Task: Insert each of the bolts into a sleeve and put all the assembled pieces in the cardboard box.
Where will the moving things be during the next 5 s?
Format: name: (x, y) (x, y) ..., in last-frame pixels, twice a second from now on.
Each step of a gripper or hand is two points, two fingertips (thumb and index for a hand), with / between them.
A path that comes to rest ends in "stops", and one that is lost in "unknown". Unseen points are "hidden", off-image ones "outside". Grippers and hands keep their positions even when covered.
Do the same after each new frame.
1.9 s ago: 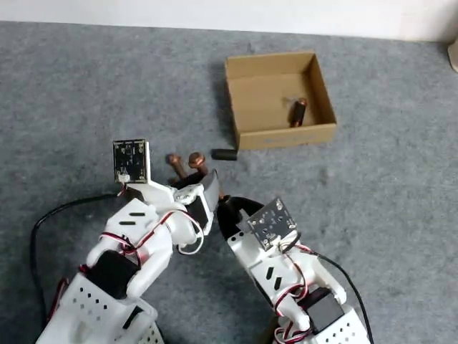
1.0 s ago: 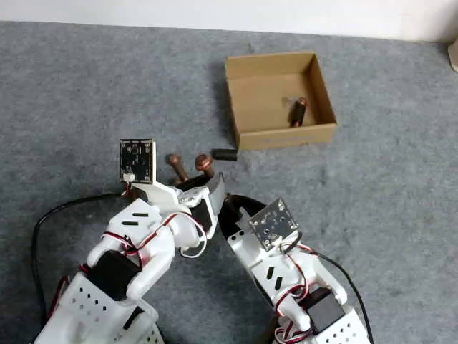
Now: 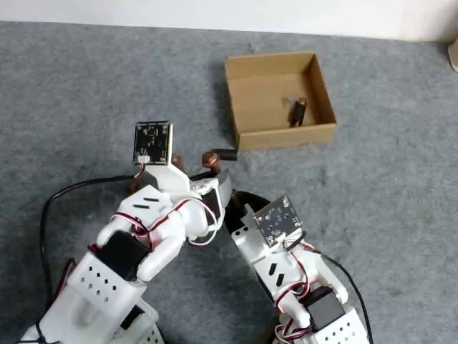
copper bolt: (221, 177) (226, 176) (229, 177) (232, 185) (235, 192) (231, 189) (233, 201) (235, 208) (235, 209) (255, 194) (272, 125)
black sleeve: (236, 206) (238, 205) (240, 206) (240, 209) (239, 211) (237, 210) (236, 209) (236, 209) (235, 209) (255, 195) (272, 126)
left gripper: (216, 171)/(228, 170) (221, 169)/(232, 168) (224, 171)/(235, 169) (226, 180)/(238, 179) (229, 188)/(242, 188) (218, 182)/(248, 182) (214, 183)/(258, 185) (195, 177)/(245, 183) (164, 161)/(190, 162) (154, 157)/(166, 158) (151, 158)/(162, 159)
right gripper: (225, 199)/(238, 192) (228, 198)/(240, 191) (230, 198)/(242, 191) (230, 201)/(242, 194) (228, 203)/(240, 196) (227, 202)/(239, 194) (226, 201)/(238, 193) (226, 201)/(238, 193) (225, 201)/(238, 193) (247, 186)/(261, 180) (262, 120)/(277, 114)

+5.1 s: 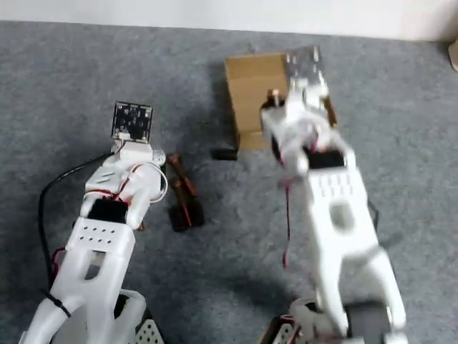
copper bolt: (275, 109) (285, 112) (288, 112) (288, 112) (288, 113) hidden hidden hidden (288, 115) stops
black sleeve: (275, 110) hidden hidden hidden (288, 115) hidden hidden hidden (288, 115) stops
right gripper: (265, 104)/(279, 98) (278, 104)/(292, 102) (283, 104)/(300, 102) (283, 104)/(304, 102) (274, 101)/(299, 97) (249, 104)/(277, 95) (230, 122)/(260, 107) (223, 142)/(252, 122) (216, 161)/(244, 136) (213, 169)/(242, 143) (214, 167)/(238, 145)
human hand on the right: outside (328, 341)/(342, 327) (323, 341)/(340, 323) (318, 340)/(347, 329) (315, 338)/(358, 340) outside outside outside outside outside outside

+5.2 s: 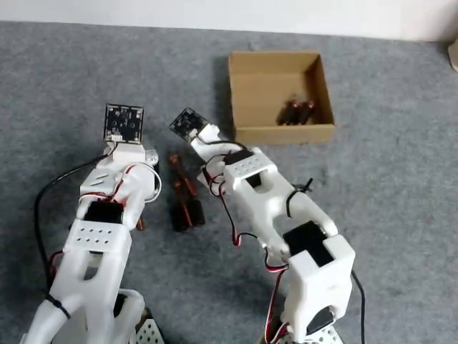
black sleeve: hidden hidden hidden hidden hidden hidden (213, 164) hidden hidden (296, 232) (292, 235)
left gripper: (144, 158)/(155, 158) (144, 158)/(155, 158) (144, 158)/(155, 158) (144, 158)/(155, 158) (144, 158)/(155, 158) (144, 158)/(155, 158) (144, 159)/(155, 159) (144, 160)/(155, 160) (144, 161)/(155, 161) (163, 170)/(175, 170) (167, 168)/(180, 167)
right gripper: (214, 166)/(235, 147) (216, 166)/(231, 151) (211, 166)/(226, 154) (207, 165)/(222, 156) (207, 162)/(221, 155) (206, 160)/(220, 155) (214, 163)/(228, 158) (235, 174)/(249, 168) (255, 185)/(269, 178) (284, 226)/(299, 221) (282, 228)/(295, 224)

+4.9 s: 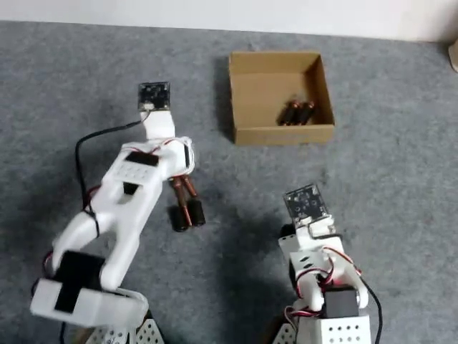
copper bolt: (182, 175) (182, 175) (182, 175) (183, 176) (187, 171) (193, 155) (197, 156) (199, 177) (211, 180) (216, 185) (218, 189)
black sleeve: (293, 235) (288, 234) (287, 232) (286, 231) (285, 228) (283, 220) (267, 218) (236, 224) (229, 228) stops
left gripper: (167, 168)/(180, 167) (167, 170)/(182, 165) (169, 174)/(190, 166) (172, 175)/(189, 167) (177, 166)/(189, 161) (184, 146)/(198, 144) (189, 144)/(203, 143) (192, 163)/(205, 161) (203, 168)/(216, 165) (208, 172)/(221, 169) (210, 176)/(223, 173)
right gripper: (283, 229)/(296, 224) (278, 226)/(291, 222) (277, 225)/(290, 221) (276, 224)/(289, 220) (275, 221)/(289, 216) (273, 211)/(288, 206) (256, 208)/(271, 201) (222, 215)/(234, 204) (215, 219)/(227, 208) (216, 217)/(229, 205) (217, 216)/(229, 204)

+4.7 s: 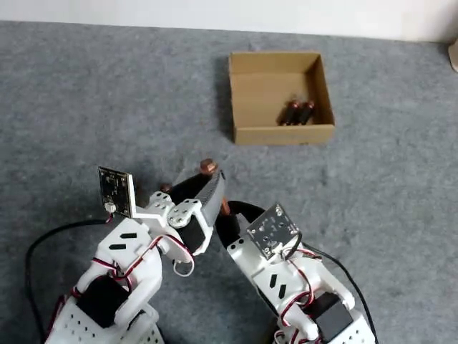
copper bolt: (217, 186) (219, 190) (221, 194) (226, 198) (230, 202) (235, 207) (237, 216) (239, 216) (256, 199) (287, 132) hidden
black sleeve: (230, 224) (230, 226) (230, 228) (233, 225) (237, 222) (239, 220) (238, 219) (240, 218) (257, 201) (287, 134) hidden
left gripper: (209, 173)/(222, 171) (211, 178)/(224, 175) (213, 183)/(225, 180) (218, 186)/(231, 183) (222, 188)/(237, 187) (224, 191)/(245, 192) (214, 194)/(257, 205) (192, 194)/(235, 212) (147, 151)/(166, 154) (145, 161)/(160, 163) (148, 166)/(162, 167)
right gripper: (217, 215)/(229, 203) (217, 217)/(229, 205) (217, 219)/(228, 207) (221, 215)/(234, 204) (226, 211)/(239, 200) (229, 209)/(243, 197) (227, 209)/(241, 197) (229, 208)/(243, 197) (247, 190)/(263, 182) (278, 125)/(295, 119) (290, 99)/(309, 95)
human hand on the right: outside outside outside outside outside outside outside outside outside (356, 338)/(375, 305) (348, 341)/(349, 313)

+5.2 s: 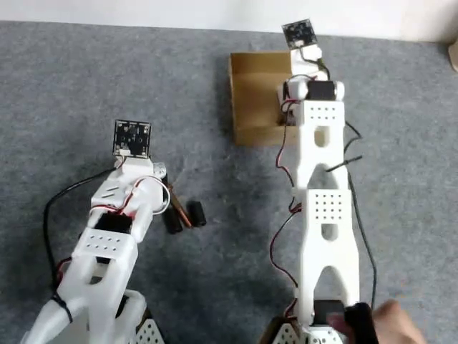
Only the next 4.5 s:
left gripper: (148, 166)/(162, 167) (148, 166)/(162, 167) (148, 166)/(162, 167) (149, 171)/(164, 171) (130, 174)/(146, 172) (84, 174)/(99, 166) (69, 170)/(84, 161) (62, 166)/(75, 156) stops
right gripper: (288, 104)/(310, 100) (296, 91)/(331, 84) (316, 29)/(424, 14) (314, 150)/(411, 136) (287, 223)/(369, 202) (225, 225)/(284, 184) (203, 223)/(247, 192) (191, 220)/(222, 206) (190, 218)/(218, 209) (189, 219)/(213, 211)

